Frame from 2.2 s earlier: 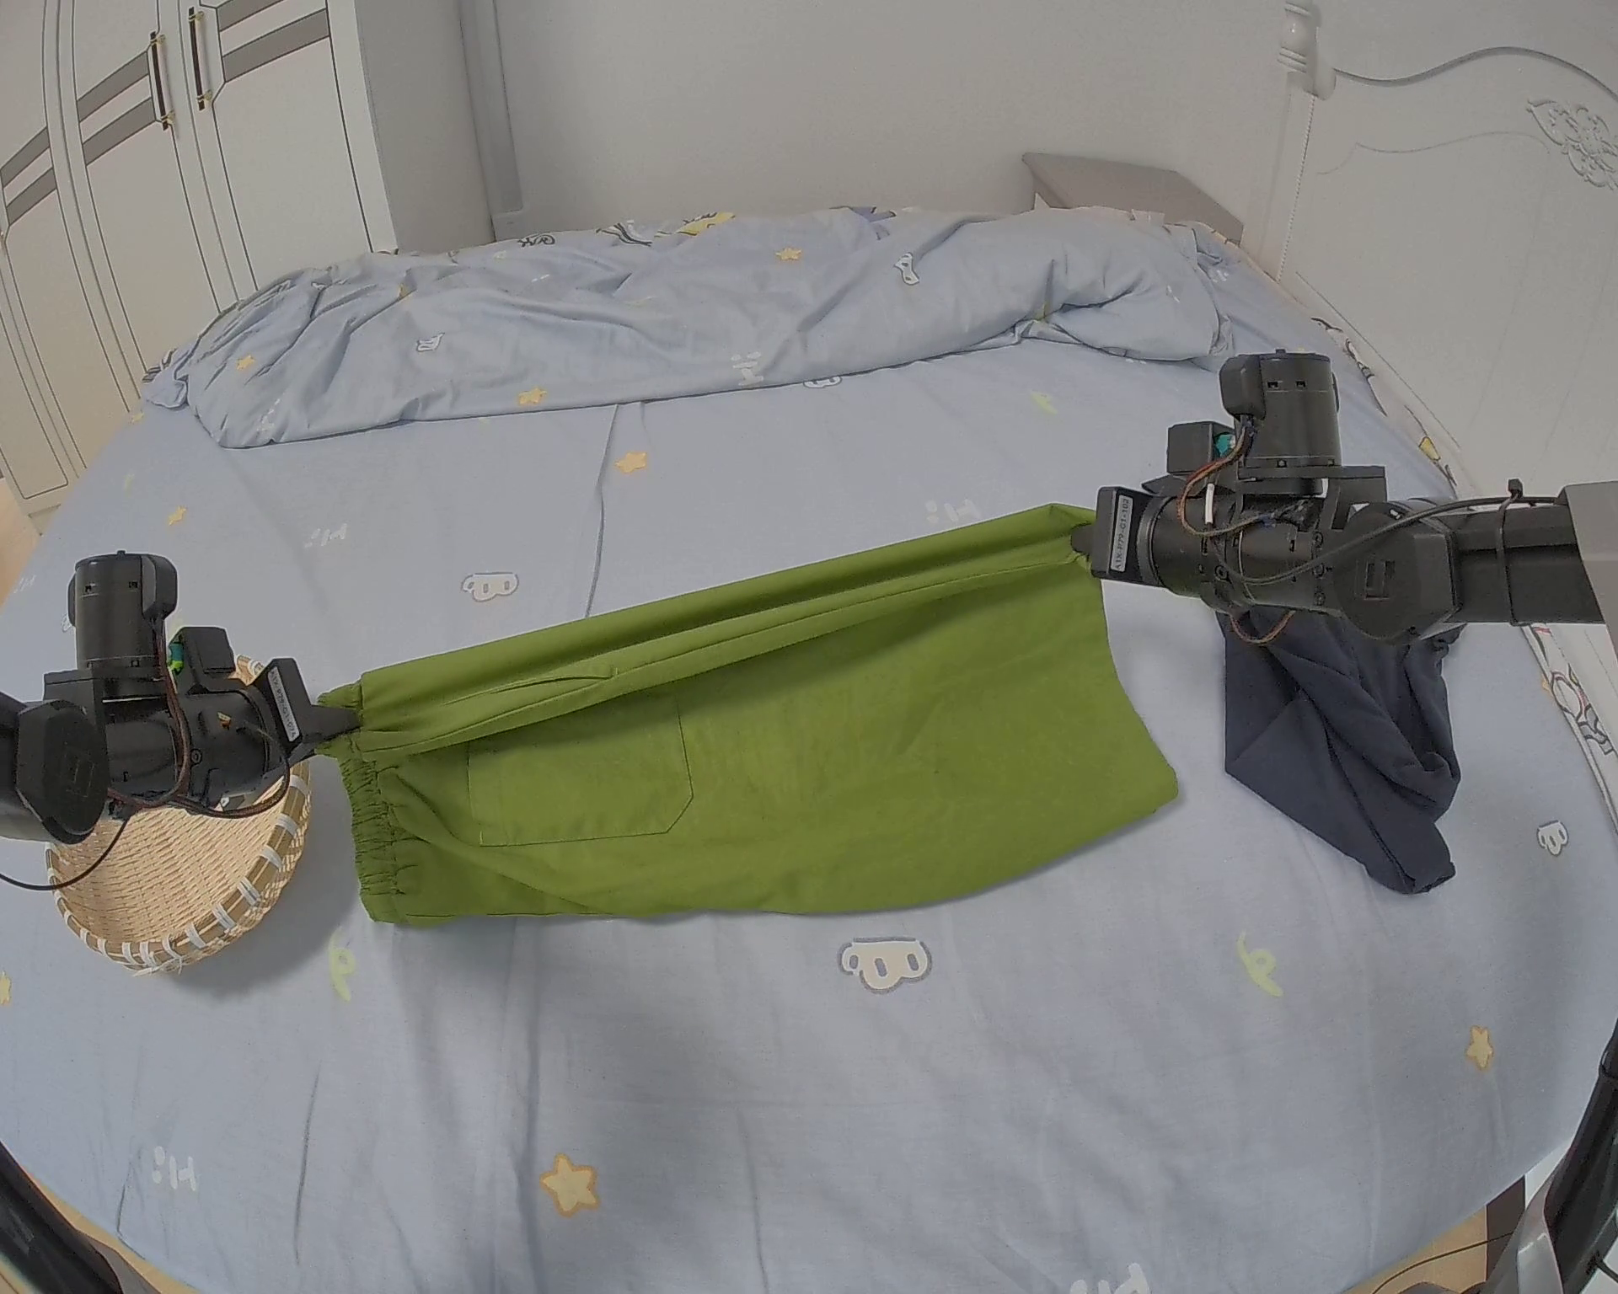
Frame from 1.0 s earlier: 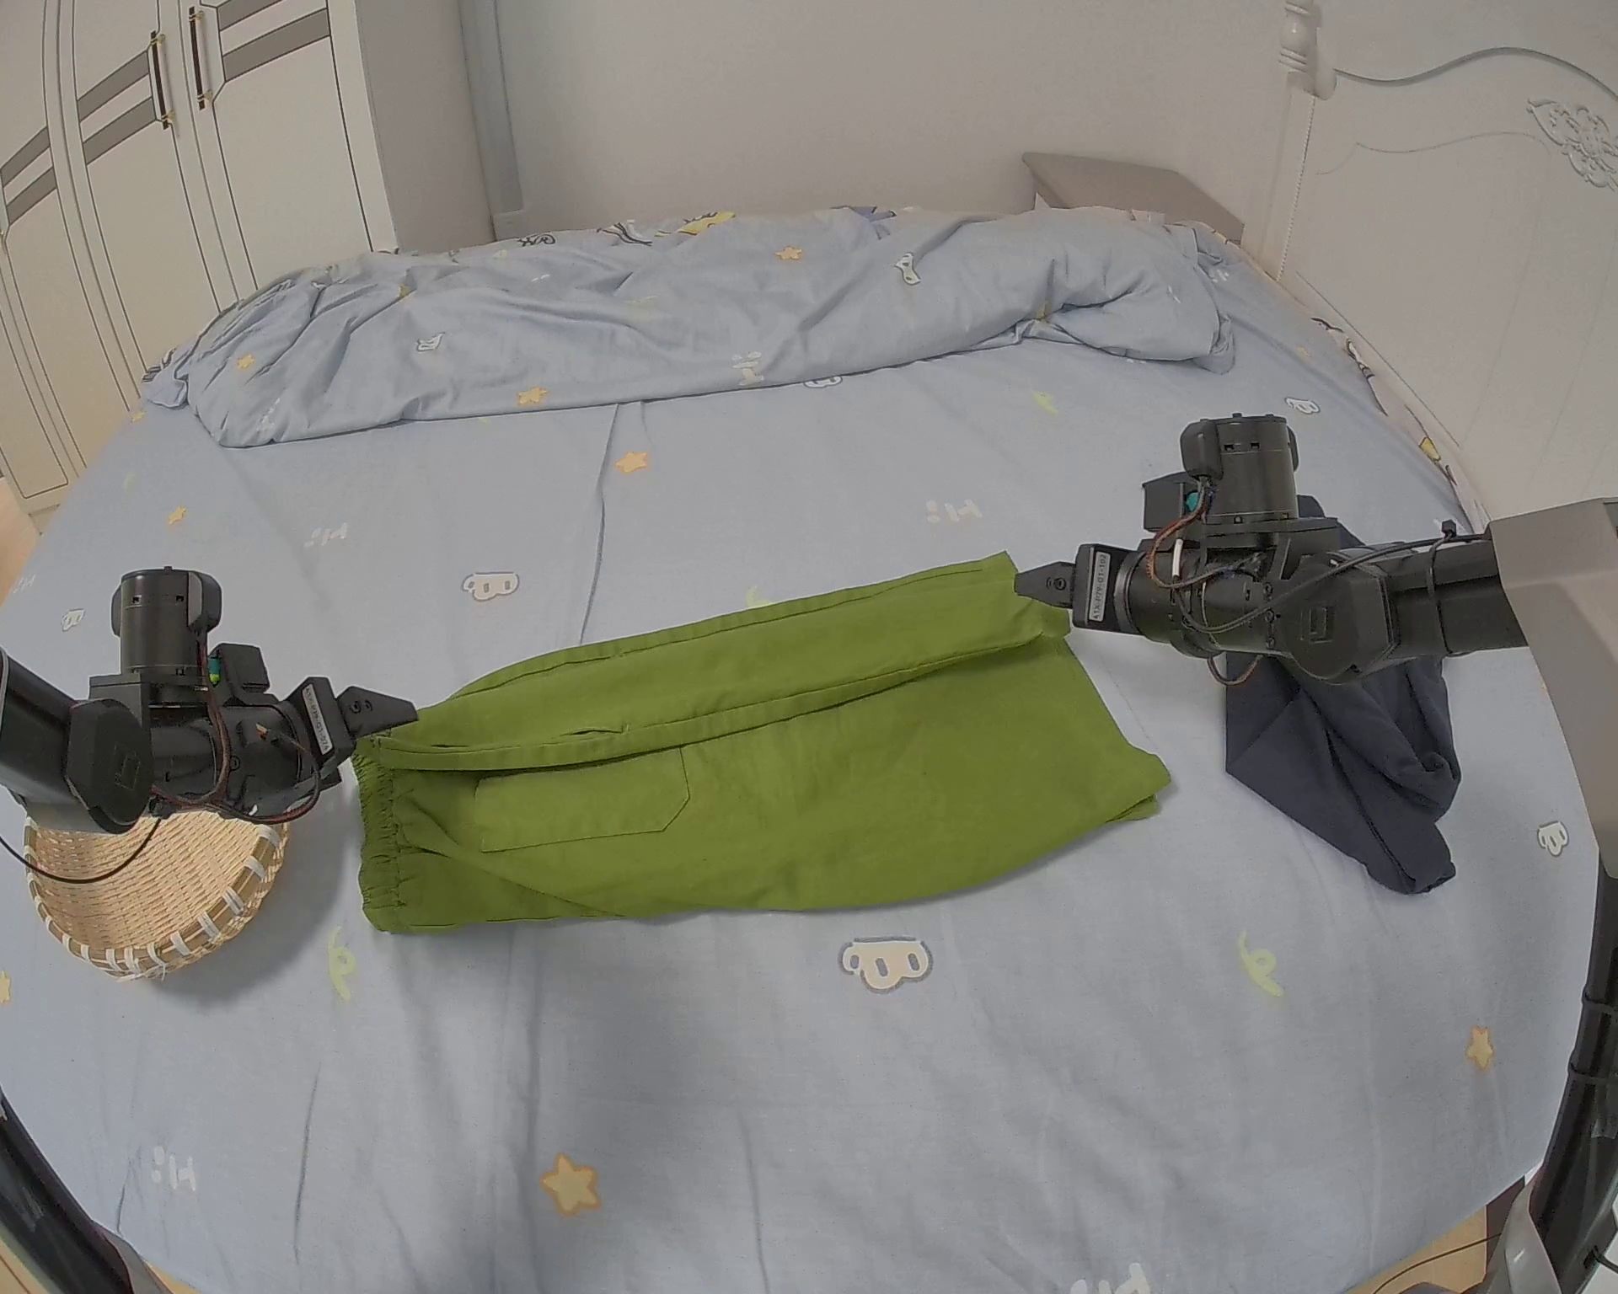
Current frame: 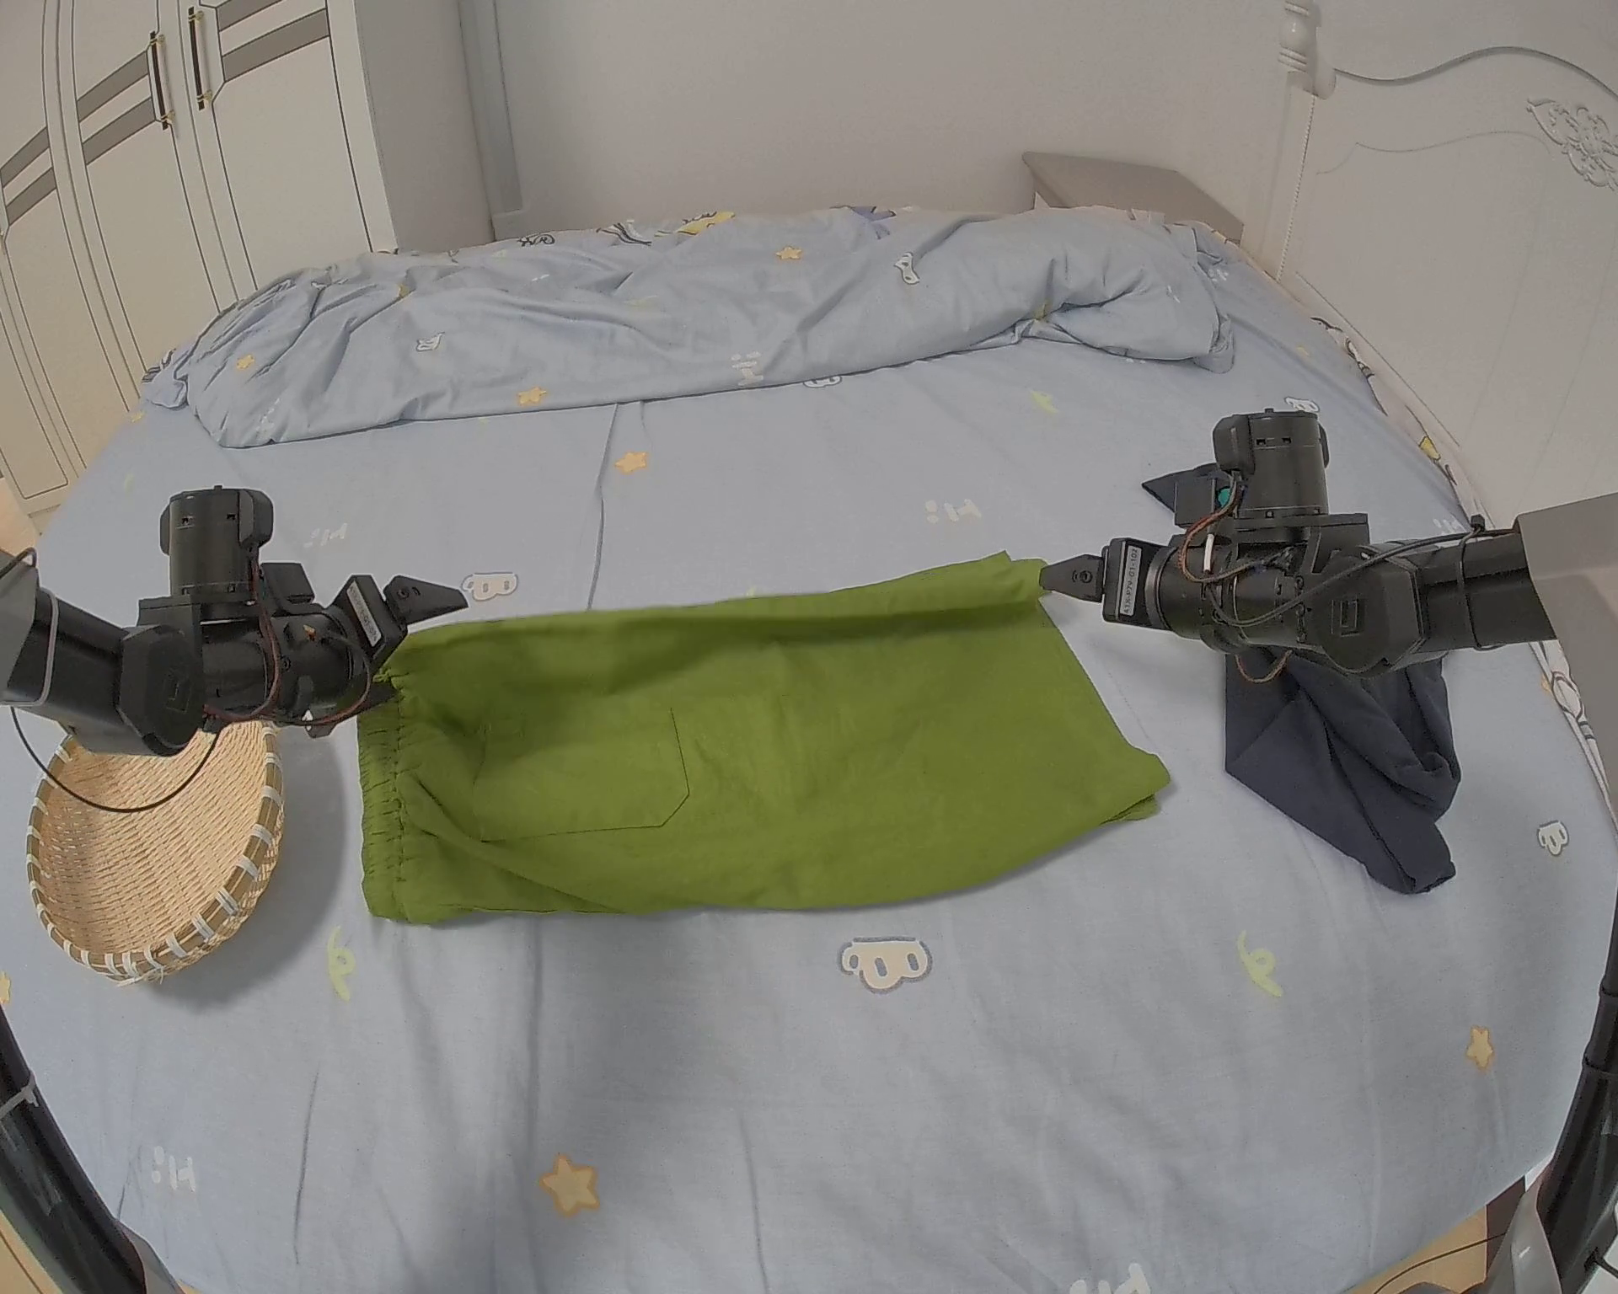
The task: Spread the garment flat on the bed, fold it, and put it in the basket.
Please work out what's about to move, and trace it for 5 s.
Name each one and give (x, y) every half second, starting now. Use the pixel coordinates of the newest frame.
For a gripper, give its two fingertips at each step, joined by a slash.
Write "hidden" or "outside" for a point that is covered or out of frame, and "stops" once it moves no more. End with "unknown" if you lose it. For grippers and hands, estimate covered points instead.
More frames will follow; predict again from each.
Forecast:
robot's left gripper: (390, 678)/(460, 599) (398, 676)/(463, 595) (365, 734)/(440, 662) (393, 799)/(468, 743) (383, 814)/(458, 764) (420, 807)/(495, 760) (461, 782)/(473, 774) (446, 741)/(457, 733) stops
robot's right gripper: (1050, 578)/(1152, 597) (1070, 573)/(1170, 597) (1111, 589)/(1187, 631) (1127, 583)/(1200, 628) (1119, 586)/(1193, 630) (1120, 586)/(1193, 630) (1115, 610)/(1189, 652) (1085, 711)/(1163, 742) (1050, 749)/(1130, 776) (1046, 764)/(1119, 787) (1094, 769)/(1103, 772)

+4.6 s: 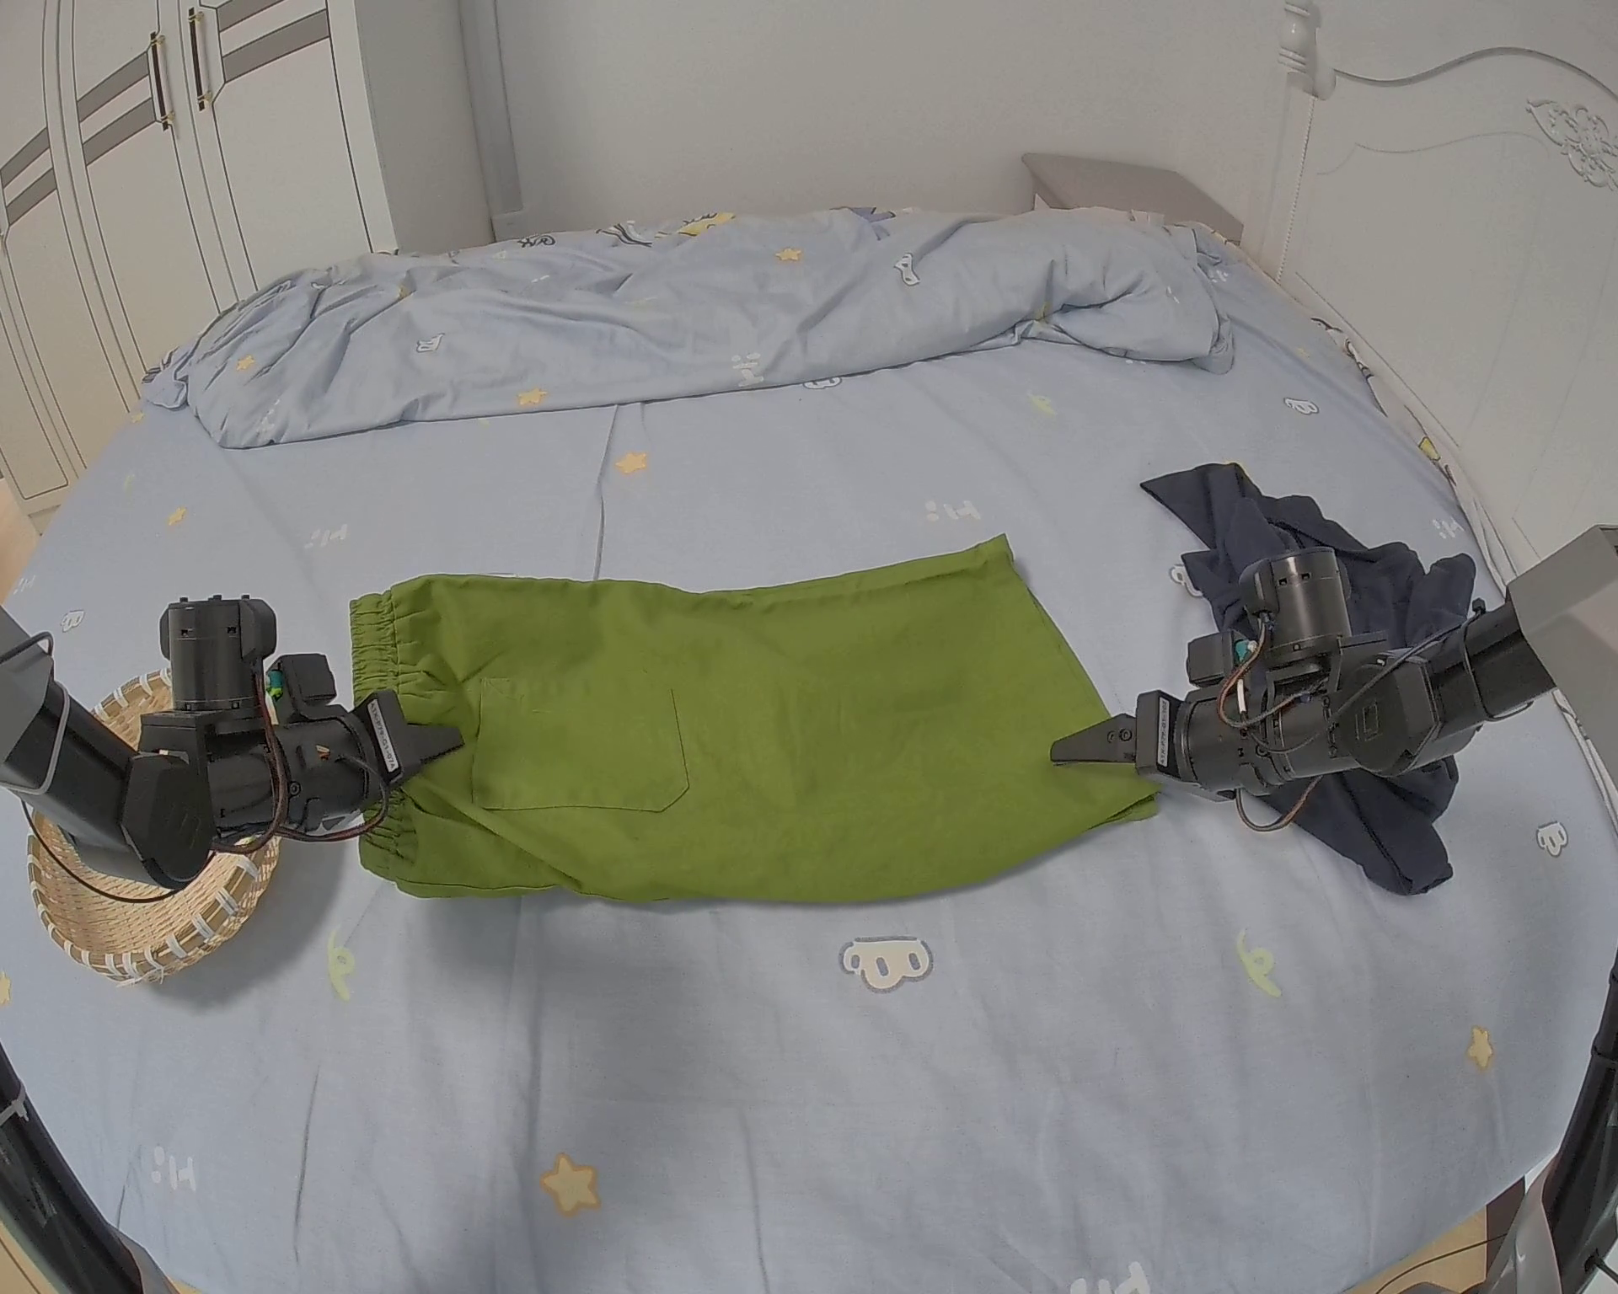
green shorts: (748, 728) (750, 730) (755, 761) (774, 902) (787, 1033) (758, 1068) (708, 1072) (642, 1049) (686, 1024) (748, 1039) (814, 1066)
robot's left gripper: (445, 741)/(457, 733) (447, 747)/(459, 739) (439, 790)/(451, 782) (413, 880)/(427, 876) (394, 1046)/(408, 1046) (380, 1041)/(395, 1042) (305, 1018)/(319, 1019) (267, 950)/(282, 951) (422, 919)/(445, 923) (687, 975)/(719, 978) (848, 985)/(931, 977)
robot's right gripper: (1054, 764)/(1120, 785) (1097, 766)/(1106, 769) (1137, 730)/(1145, 733) (1196, 947)/(1206, 947) (1248, 1146)/(1259, 1141) (1207, 1152)/(1297, 1117) (1236, 914)/(1325, 912) (1243, 840)/(1331, 849) (1244, 839)/(1332, 850) (1241, 847)/(1330, 856) (1233, 861)/(1323, 870)

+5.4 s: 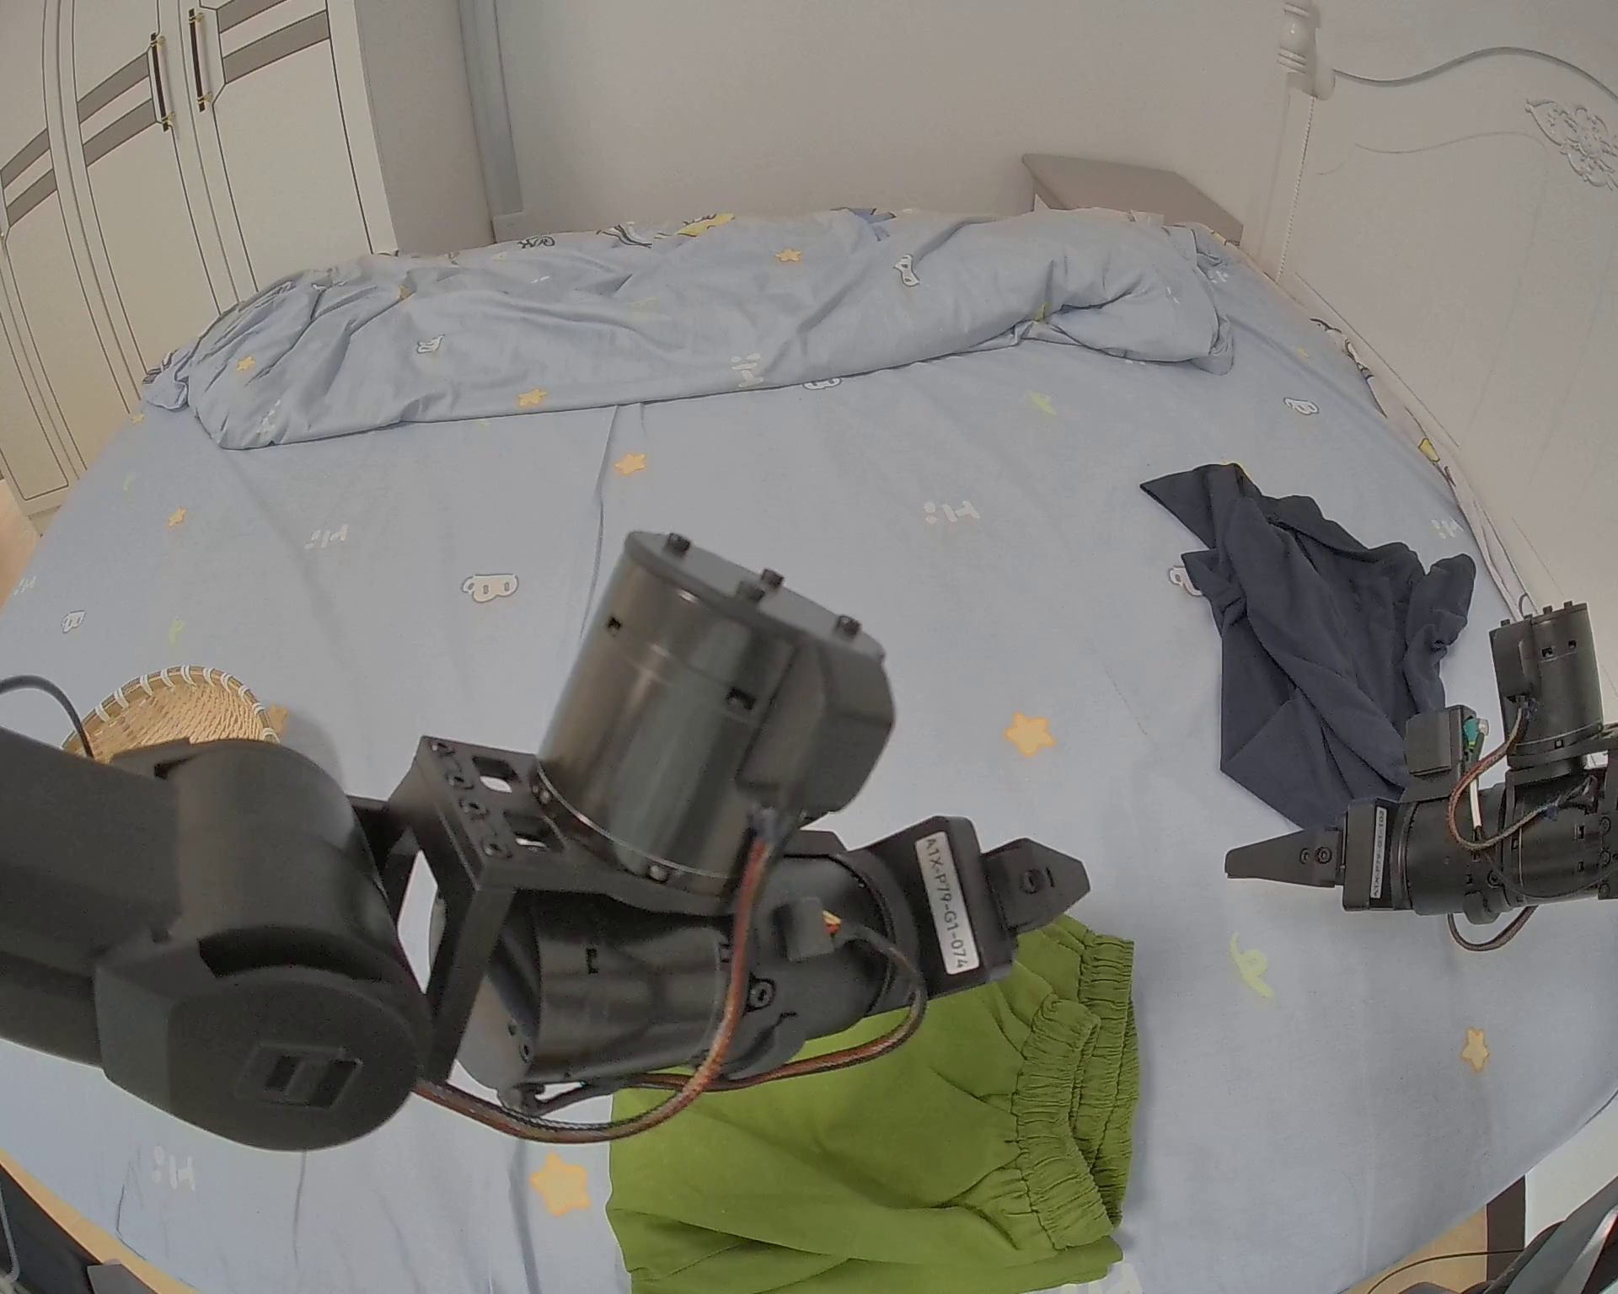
green shorts: (867, 1087) (867, 1087) (867, 1087) (869, 1086) (877, 1085) (822, 1077) (705, 1055) (655, 1048) (668, 1064) (676, 1067) (664, 942)
robot's left gripper: (882, 941)/(1075, 872) (692, 997)/(833, 959) (583, 1047)/(670, 1036) (672, 1106)/(766, 1106) (741, 1112)/(816, 1099) (755, 1089)/(764, 1088) (600, 1049)/(609, 1046) (564, 1054)/(573, 1054) (588, 1094)/(599, 1095) (588, 1092)/(601, 1096) (575, 994)/(589, 1006)
robot's right gripper: (1232, 864)/(1322, 873) (1229, 864)/(1320, 873) (1224, 869)/(1315, 875) (1221, 878)/(1312, 881) (1212, 889)/(1304, 890) (1205, 897)/(1298, 895) (1203, 897)/(1296, 894) (1199, 903)/(1292, 897) (1201, 900)/(1294, 894) stops

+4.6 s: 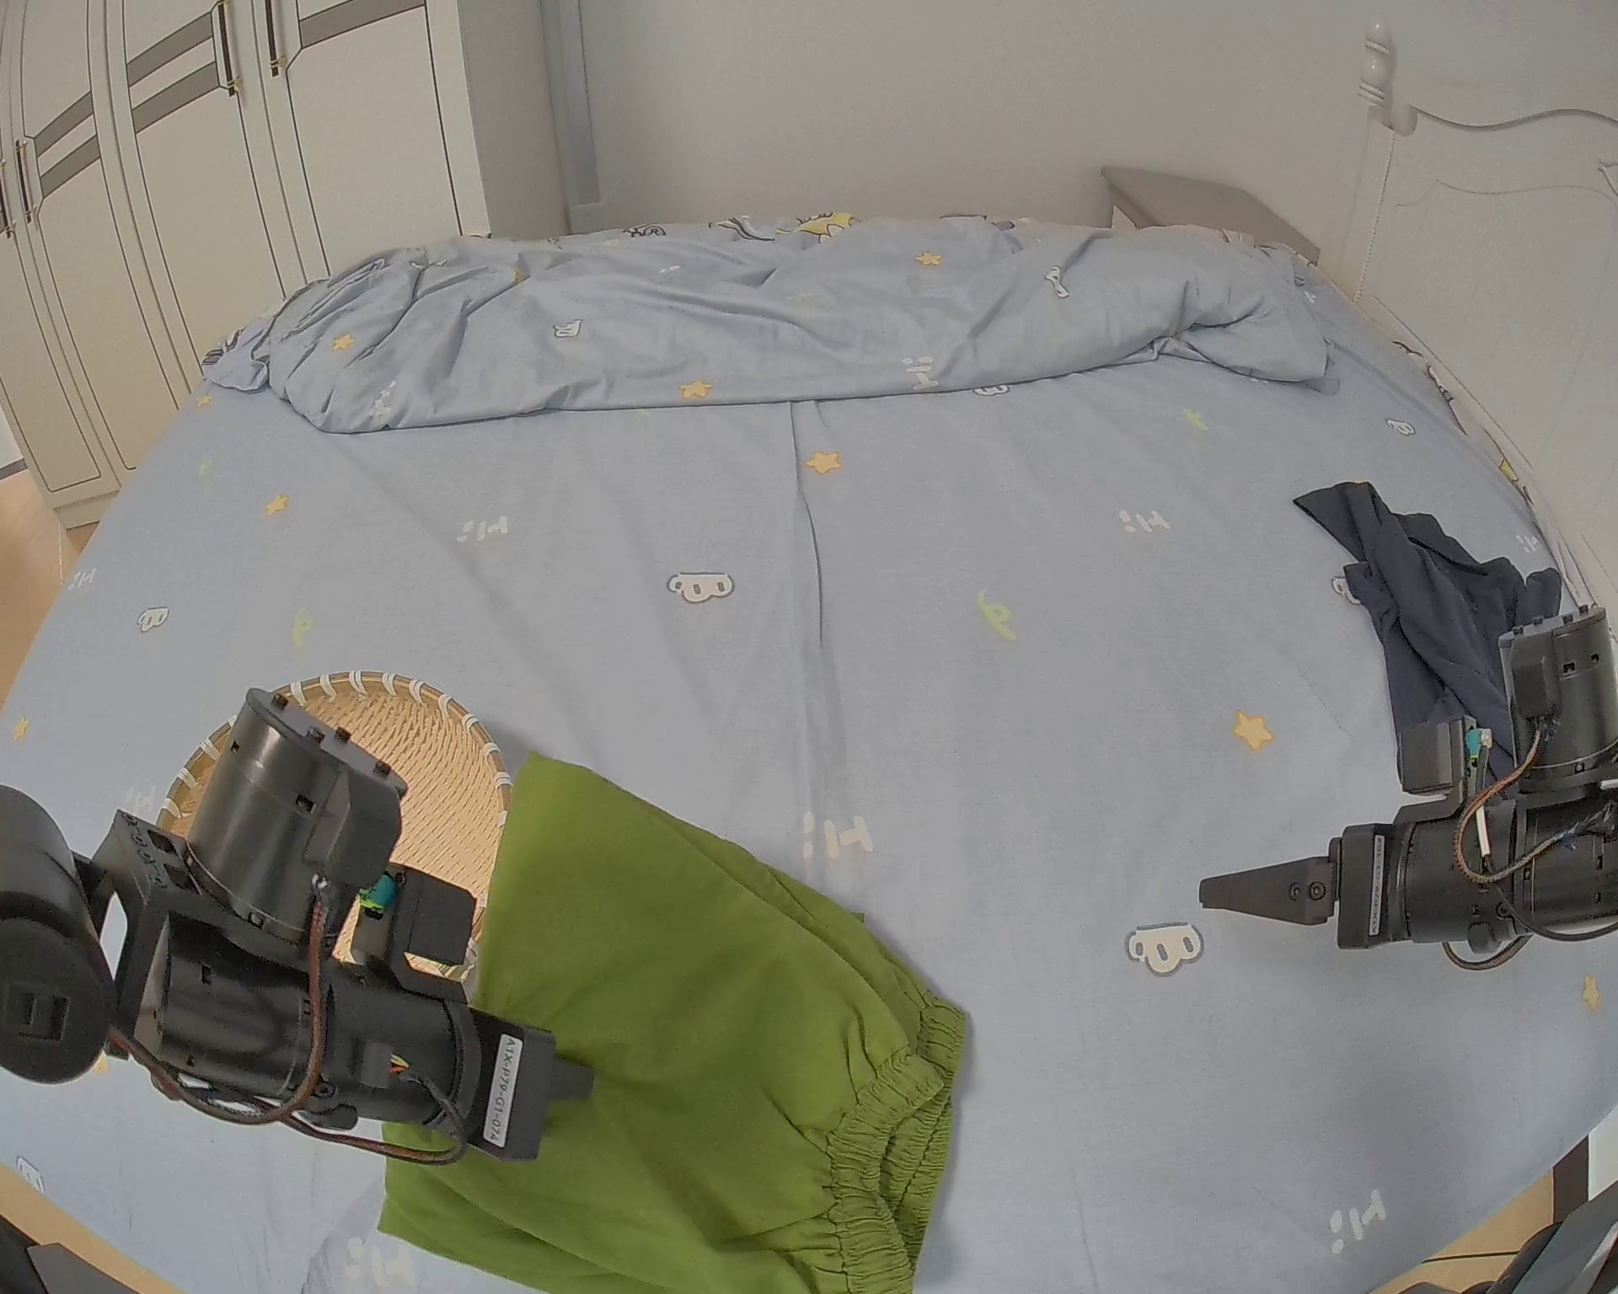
green shorts: (670, 1051) (662, 915) (496, 718) (397, 667) (347, 751) (350, 778) (352, 805) (354, 821) stops
robot's left gripper: (578, 1068)/(592, 1073) (530, 950)/(544, 963) (357, 744)/(369, 754) (265, 655)/(276, 660) (244, 774)/(254, 776) (278, 851)/(286, 850) (254, 871)/(315, 868) (165, 784)/(262, 783) (92, 795)/(193, 818) (98, 1055)/(209, 1135) (160, 1158)/(278, 1252)
robot's right gripper: (1207, 892)/(1299, 886) (1205, 888)/(1295, 882) (1211, 880)/(1305, 874) (1212, 880)/(1307, 874) (1209, 885)/(1304, 877) (1204, 902)/(1302, 890) (1197, 912)/(1296, 897) (1200, 908)/(1298, 892) (1322, 905)/(1418, 862) (1495, 1122)/(1583, 1042) (1497, 1168)/(1586, 1111)

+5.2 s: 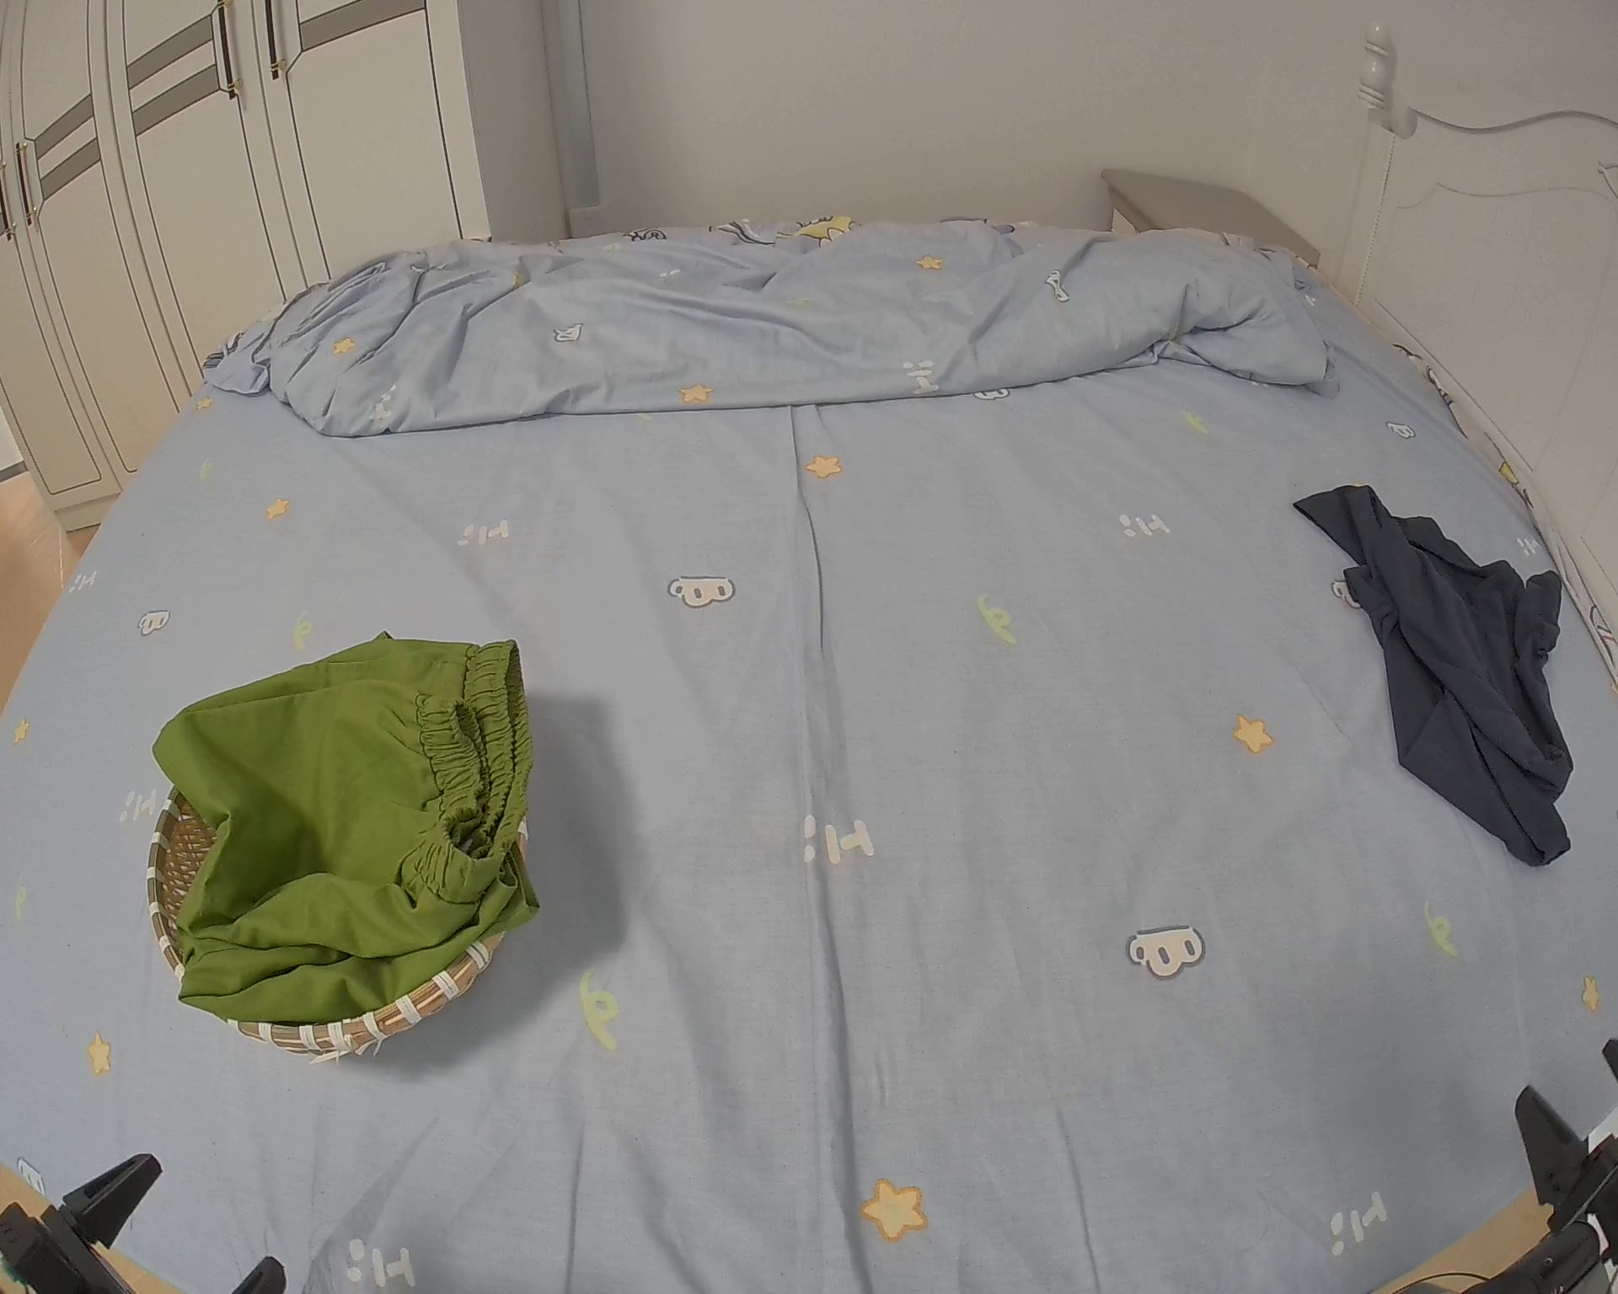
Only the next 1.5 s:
robot's left gripper: (156, 1153)/(275, 1257) (66, 1078)/(180, 1141) stops
robot's right gripper: (1522, 1095)/(1605, 1046) (1489, 1093)/(1579, 1018) (1507, 1074)/(1596, 1026) (1494, 1088)/(1584, 1032)

